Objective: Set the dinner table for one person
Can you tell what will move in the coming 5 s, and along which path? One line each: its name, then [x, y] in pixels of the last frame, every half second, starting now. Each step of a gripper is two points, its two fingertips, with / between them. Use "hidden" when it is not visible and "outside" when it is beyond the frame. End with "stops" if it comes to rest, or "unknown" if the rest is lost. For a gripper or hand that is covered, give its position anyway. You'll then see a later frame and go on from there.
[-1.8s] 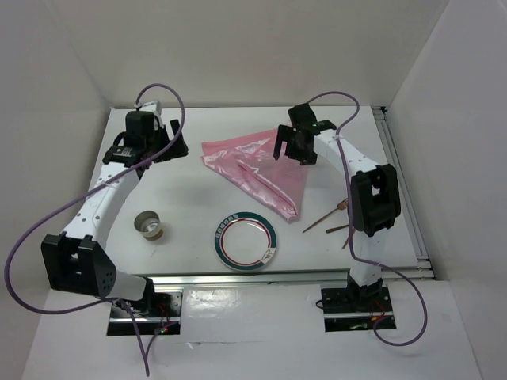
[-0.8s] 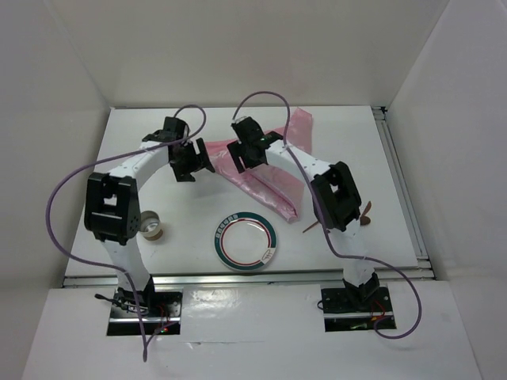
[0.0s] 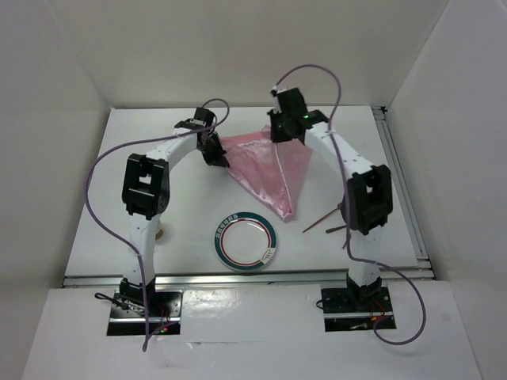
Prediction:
pink satin placemat: [268, 165] [250, 148] [243, 172] [242, 172] [242, 172] [248, 158] [250, 148] [245, 169] stops
robot's left gripper: [227, 165]/[227, 165] [202, 116]/[202, 116] [184, 141]/[204, 131] [171, 183]/[189, 175] [178, 214]/[198, 203] [196, 181]/[196, 181] [179, 151]/[199, 143] [177, 155]/[193, 150] [169, 142]/[185, 135] [173, 152]/[190, 144] [178, 163]/[191, 155]
robot's right gripper: [273, 138]/[273, 138] [307, 127]/[307, 127] [302, 197]/[302, 197] [299, 186]/[299, 186] [300, 184]/[300, 184] [302, 174]/[302, 174] [305, 175]/[309, 176] [313, 179]/[320, 182] [313, 144]/[316, 146] [313, 143]/[322, 147] [311, 164]/[317, 167]

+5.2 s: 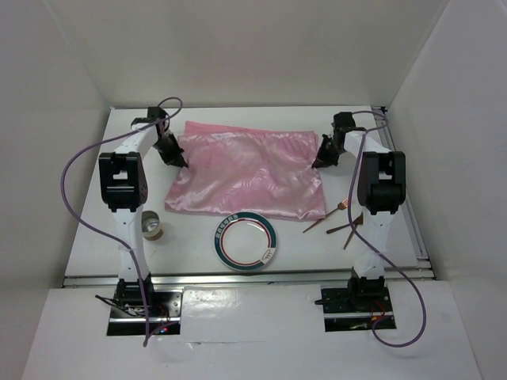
robot's left gripper: [185, 167]/[185, 167] [169, 164]/[185, 156] [164, 155]/[177, 148] [169, 155]/[175, 151] [173, 152]/[173, 152] [174, 145]/[174, 145] [175, 137]/[175, 137] [164, 145]/[181, 134] [172, 146]/[177, 143] [174, 143]/[175, 142] [172, 124]/[173, 123]
robot's right gripper: [314, 167]/[314, 167] [312, 162]/[314, 163] [311, 142]/[316, 144] [306, 137]/[311, 139] [297, 125]/[307, 129] [296, 127]/[304, 130] [300, 128]/[300, 128] [300, 129]/[300, 129] [300, 129]/[300, 129] [301, 129]/[301, 129] [306, 116]/[306, 116]

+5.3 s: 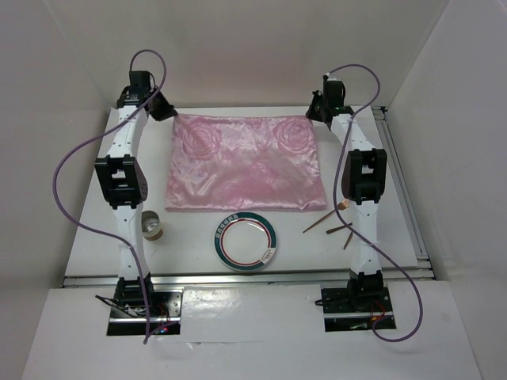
green-rimmed white plate: [246, 241] [246, 241] [246, 241] [246, 241] [246, 241] [246, 241] [246, 241] [242, 242] [242, 218] [243, 188] [244, 168]
robot's left gripper: [174, 113]/[175, 113] [172, 121]/[186, 107] [182, 127]/[197, 119] [192, 174]/[192, 174] [188, 188]/[188, 188] [174, 149]/[174, 149] [186, 188]/[186, 188] [186, 194]/[186, 194] [182, 187]/[182, 187] [159, 175]/[169, 171] [132, 208]/[155, 195]
robot's right gripper: [307, 114]/[307, 114] [297, 112]/[314, 117] [304, 124]/[304, 124] [289, 180]/[289, 180] [296, 191]/[296, 191] [284, 161]/[297, 164] [267, 234]/[284, 237] [264, 237]/[271, 239] [269, 227]/[269, 227] [269, 167]/[269, 167] [268, 170]/[268, 171]

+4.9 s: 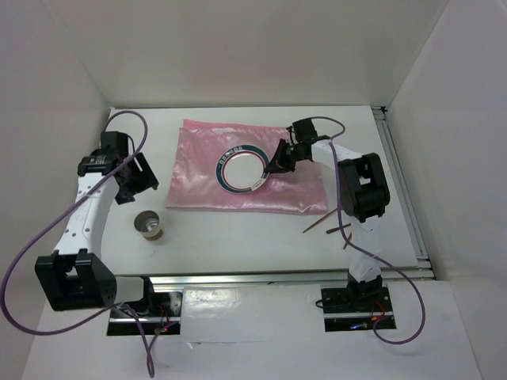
metal cup: [149, 225] [149, 225] [149, 225] [149, 225] [149, 225] [152, 217] [203, 173] [292, 126] [298, 136] [303, 139] [303, 139]
robot's left gripper: [133, 199]/[155, 187] [138, 229]/[161, 214] [134, 230]/[156, 213] [118, 214]/[139, 195] [98, 182]/[117, 160] [100, 186]/[119, 164] [108, 185]/[127, 164] [145, 188]/[167, 172] [163, 187]/[187, 175] [173, 183]/[198, 175] [183, 182]/[209, 177]
robot's right gripper: [267, 171]/[267, 171] [265, 163]/[273, 168] [269, 150]/[286, 157] [185, 183]/[203, 178] [150, 216]/[167, 207] [159, 212]/[159, 212] [194, 154]/[194, 154] [307, 125]/[307, 125] [310, 136]/[310, 136] [303, 135]/[321, 140] [344, 150]/[361, 162]

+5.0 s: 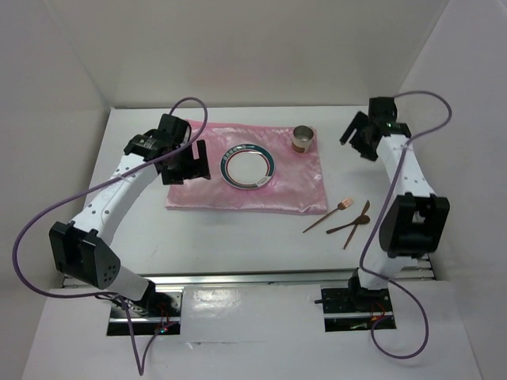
dark wooden spoon: [349, 225] [349, 225] [349, 225] [348, 225] [341, 207] [319, 179] [292, 178] stops
robot's right gripper: [343, 144]/[361, 155] [347, 206]/[356, 216] [348, 220]/[355, 227] [347, 223]/[351, 227] [353, 217]/[353, 217] [305, 167]/[305, 167] [292, 178]/[294, 178] [313, 171]/[325, 173] [347, 205]/[358, 212] [329, 209]/[336, 215] [332, 216]/[332, 216]

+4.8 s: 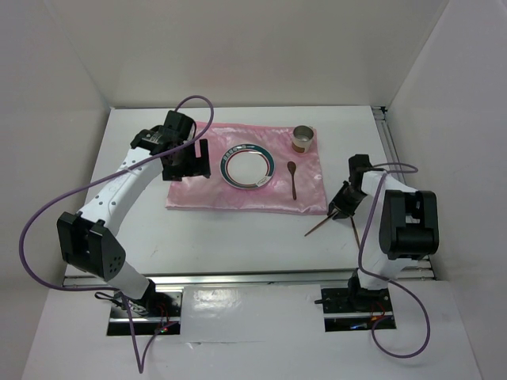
copper fork: [329, 217] [322, 197] [230, 164] [205, 170] [203, 173] stops
copper knife: [353, 223] [353, 223] [353, 223] [353, 223] hidden [353, 223] [353, 223] [346, 222] [342, 220] [341, 219] [316, 175]
robot's left gripper: [181, 179]/[208, 175] [181, 175]/[207, 172] [168, 166]/[196, 156] [161, 170]/[188, 158] [162, 172]/[189, 160] [163, 166]/[190, 155] [167, 168]/[194, 158] [168, 168]/[195, 159] [170, 165]/[196, 155] stops
robot's right gripper: [329, 214]/[334, 217] [327, 194]/[327, 194] [224, 155]/[224, 155] [202, 168]/[202, 168] [195, 161]/[205, 162] [314, 159]/[332, 167] [348, 202]/[365, 218] [344, 213]/[357, 226] [337, 218]/[343, 222] [341, 219]/[341, 219] [312, 172]/[312, 172]

